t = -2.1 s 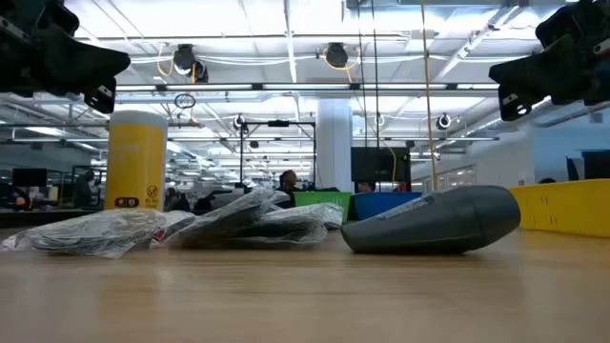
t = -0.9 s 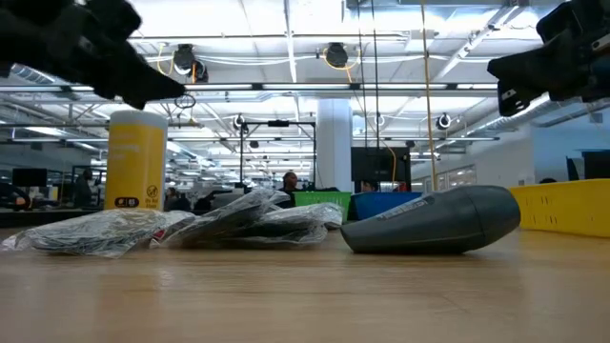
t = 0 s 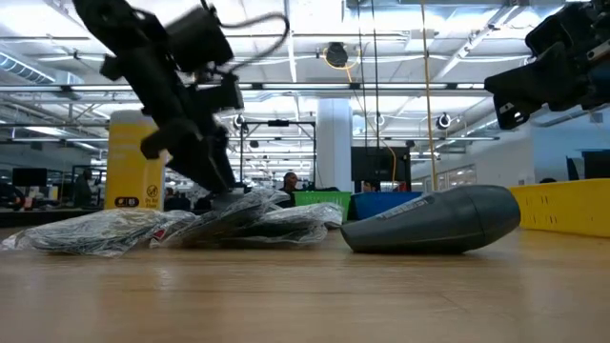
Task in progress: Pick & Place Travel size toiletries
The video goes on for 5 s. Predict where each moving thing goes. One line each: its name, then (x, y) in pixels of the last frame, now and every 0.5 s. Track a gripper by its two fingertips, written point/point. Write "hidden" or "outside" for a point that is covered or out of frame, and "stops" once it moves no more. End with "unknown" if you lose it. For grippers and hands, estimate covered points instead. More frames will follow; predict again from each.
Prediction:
gray travel bottle: (438, 221) (438, 221) (438, 221) (438, 221) (438, 221) (438, 221) (438, 221) (438, 221) (438, 221) (438, 221) (428, 195)
robot's left gripper: (235, 193)/(225, 199) (227, 228)/(220, 229) (227, 190)/(227, 189) (153, 63)/(153, 54) outside outside outside (152, 60)/(156, 43) (198, 102)/(208, 102) (226, 135)/(238, 141) (230, 145)/(243, 150)
robot's right gripper: (496, 111)/(495, 111) (496, 113)/(495, 113) (496, 114)/(495, 114) (491, 118)/(490, 118) (489, 109)/(488, 109) (487, 84)/(486, 84) (488, 89)/(487, 90) (465, 105)/(461, 108) (456, 103)/(410, 129) (454, 203)/(415, 208) (445, 229)/(428, 223)

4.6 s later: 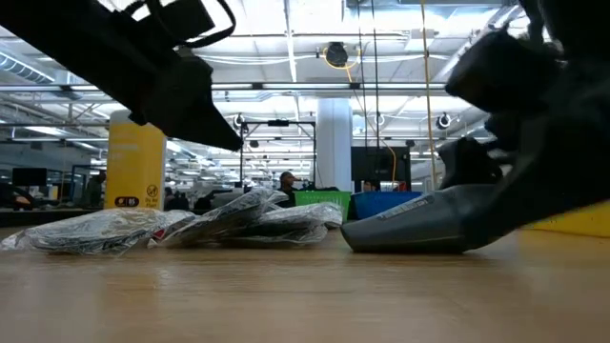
gray travel bottle: (438, 221) (425, 189) (557, 116) (570, 148) (583, 180) hidden hidden hidden hidden hidden hidden
robot's left gripper: (228, 140)/(241, 146) (231, 145)/(243, 149) (230, 147)/(243, 151) (230, 149)/(241, 154) (230, 149)/(241, 154) (239, 143)/(249, 146) (276, 107)/(289, 105) (289, 140)/(301, 135) (286, 168)/(303, 160) (303, 128)/(319, 119) (327, 195)/(345, 191)
robot's right gripper: (462, 233)/(423, 228) (447, 199)/(431, 201) (599, 106)/(599, 117) outside (572, 190)/(594, 185) (536, 149)/(551, 150) (417, 80)/(402, 96) (417, 141)/(398, 150) (439, 154)/(416, 164) (454, 179)/(430, 182) (450, 177)/(427, 180)

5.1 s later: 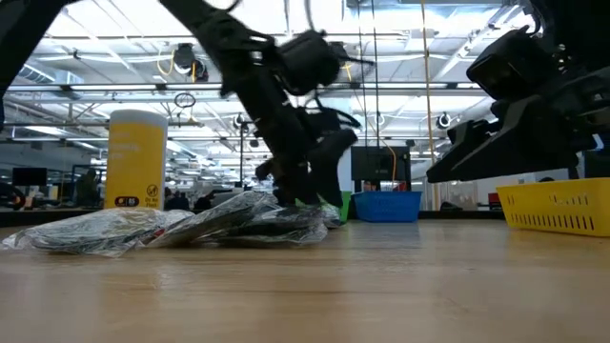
dark toiletry tube: (313, 222) (326, 222) (310, 148) (103, 34) hidden hidden hidden hidden hidden hidden hidden
robot's left gripper: (323, 210)/(341, 208) (318, 227)/(334, 228) (308, 154)/(313, 151) outside/(1, 14) outside outside outside (171, 122)/(181, 118) (309, 64)/(312, 51) (285, 131)/(279, 124) (278, 130)/(268, 121)
robot's right gripper: (449, 176)/(426, 180) (452, 182)/(429, 185) (453, 184)/(430, 187) (447, 170)/(423, 170) (422, 159)/(405, 159) (422, 158)/(404, 158) (421, 157)/(404, 158) (421, 156)/(405, 159) (430, 161)/(410, 164) (453, 167)/(425, 173) (473, 98)/(448, 110)

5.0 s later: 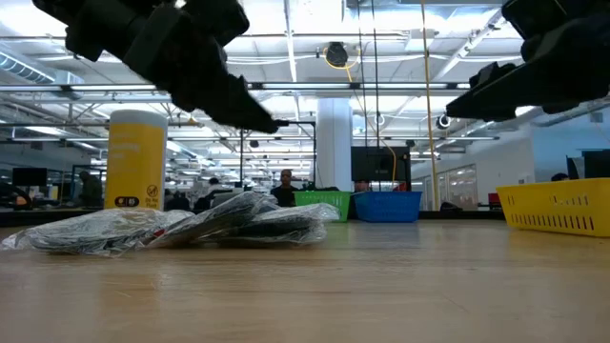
gray travel bottle: (238, 212) (238, 212) (261, 212) (279, 212) (280, 212) (281, 212) (282, 212) (321, 188) (361, 163) (369, 163) (376, 164)
plastic-wrapped hairbrush: (276, 226) (276, 226) (289, 226) (300, 227) stops
robot's left gripper: (278, 130)/(268, 121) (257, 197)/(245, 204) (275, 204)/(266, 208) (286, 195)/(282, 196) (313, 152)/(313, 150) (311, 147)/(308, 149) (294, 212)/(276, 222) (323, 207)/(318, 210) (353, 173)/(352, 173) (356, 167)/(358, 166) (356, 168)/(356, 166)
robot's right gripper: (473, 98)/(448, 110) (472, 135)/(448, 141) (471, 133)/(448, 141) (471, 132)/(447, 140) (462, 133)/(442, 141) (441, 162)/(423, 166) (450, 158)/(423, 167) (430, 155)/(415, 160) (367, 135)/(365, 141) (353, 168)/(353, 168) (362, 175)/(362, 175)

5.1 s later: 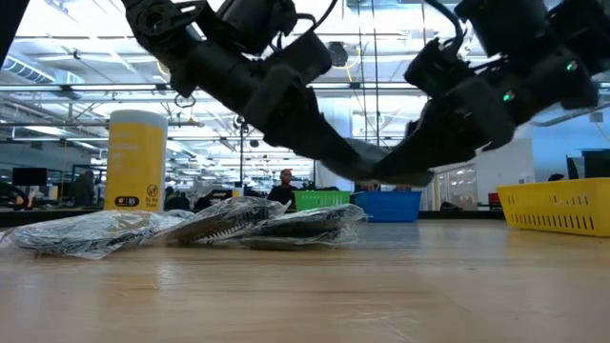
gray travel bottle: (377, 164) (448, 172) (518, 181) hidden hidden hidden hidden hidden hidden hidden hidden
robot's left gripper: (356, 162)/(355, 157) (319, 130)/(329, 124) (316, 128)/(320, 122) (314, 131)/(323, 120) (313, 132)/(322, 122) (304, 123)/(311, 108) (244, 149)/(245, 150) (244, 199)/(252, 198) (239, 217)/(235, 223) (260, 199)/(259, 203) (238, 220)/(231, 227)
robot's right gripper: (372, 174)/(372, 175) (513, 158)/(520, 162) (582, 180)/(596, 175) (590, 194)/(602, 185) (574, 175)/(582, 172) (434, 124)/(424, 139) (434, 130)/(413, 140) (432, 133)/(411, 143) (434, 139)/(413, 149) stops

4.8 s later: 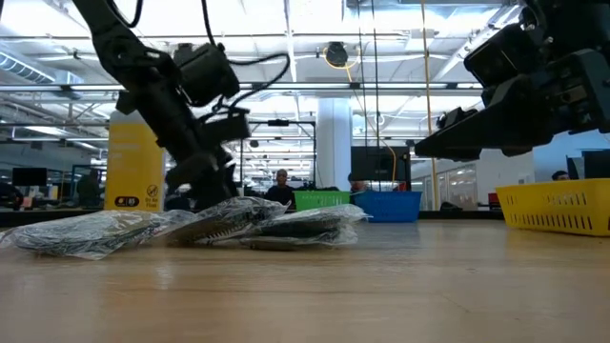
small dark deodorant stick: hidden hidden hidden hidden (332, 166) (327, 190) hidden hidden hidden hidden hidden
robot's left gripper: (245, 213)/(240, 222) (241, 223)/(234, 229) (307, 162)/(307, 162) (345, 169)/(345, 169) (332, 174)/(334, 174) (326, 187)/(333, 183) (326, 146)/(337, 136) (287, 128)/(291, 128) (166, 170)/(170, 173) (157, 212)/(151, 218) (164, 215)/(154, 226)
robot's right gripper: (434, 142)/(413, 152) (434, 143)/(414, 153) (424, 145)/(410, 154) (425, 151)/(411, 160) (427, 159)/(413, 167) (427, 158)/(413, 167) (428, 161)/(414, 169) (430, 167)/(416, 174) (429, 165)/(415, 172) (427, 161)/(413, 168) (427, 159)/(412, 166)

